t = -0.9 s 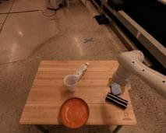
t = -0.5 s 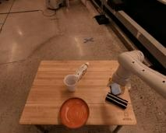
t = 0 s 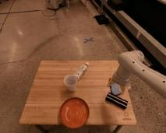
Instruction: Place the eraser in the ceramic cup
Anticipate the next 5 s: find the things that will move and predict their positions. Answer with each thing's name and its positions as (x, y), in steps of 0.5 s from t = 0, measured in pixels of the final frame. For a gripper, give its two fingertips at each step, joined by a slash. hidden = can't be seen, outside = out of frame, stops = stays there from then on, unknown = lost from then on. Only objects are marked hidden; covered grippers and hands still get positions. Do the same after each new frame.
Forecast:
black eraser with white stripes: (116, 101) (116, 101) (116, 101) (116, 101) (116, 101) (116, 101) (117, 101) (118, 102) (120, 104) (120, 105) (113, 101)
robot's right gripper: (120, 93)/(106, 86) (120, 93)/(106, 86) (120, 93)/(106, 86) (119, 93)/(104, 89) (115, 91)/(101, 91) (117, 92)/(104, 94) (118, 95)/(105, 97) (119, 98)/(106, 100) (116, 99)/(110, 100) (111, 97)/(110, 97) (105, 92)/(104, 93)

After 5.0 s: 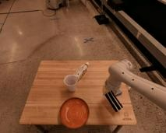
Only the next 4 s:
black eraser with white stripes: (113, 101) (101, 93) (91, 85) (82, 79) (73, 73) (69, 73) (67, 73) (69, 75) (67, 74)
robot's right gripper: (105, 92)/(104, 93) (92, 84)/(91, 84) (83, 77)/(82, 77) (75, 70)/(74, 70) (68, 66)/(67, 66) (66, 65)/(58, 65) (70, 67)/(56, 65) (73, 67)/(59, 65) (83, 66)/(68, 64)

